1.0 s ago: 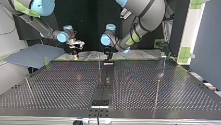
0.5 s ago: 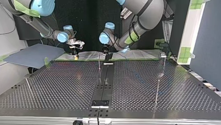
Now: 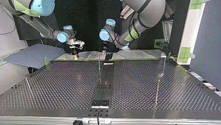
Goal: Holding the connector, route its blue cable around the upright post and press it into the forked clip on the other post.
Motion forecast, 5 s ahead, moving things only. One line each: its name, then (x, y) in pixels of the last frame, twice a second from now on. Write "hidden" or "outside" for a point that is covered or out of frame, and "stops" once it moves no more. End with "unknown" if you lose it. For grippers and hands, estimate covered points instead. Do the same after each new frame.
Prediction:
robot's left gripper: (104, 52) (103, 52) (102, 51) (102, 51) (103, 51) (103, 52) (106, 47) (108, 43) (112, 38) (116, 35) (119, 32)

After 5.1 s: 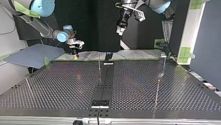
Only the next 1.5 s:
blue cable with connector: (133, 72) (132, 72) (130, 71) (127, 71)
robot's left gripper: (119, 33) (123, 33) (126, 32) (126, 33)
robot's right gripper: (78, 59) (78, 58) (73, 61) (68, 63)

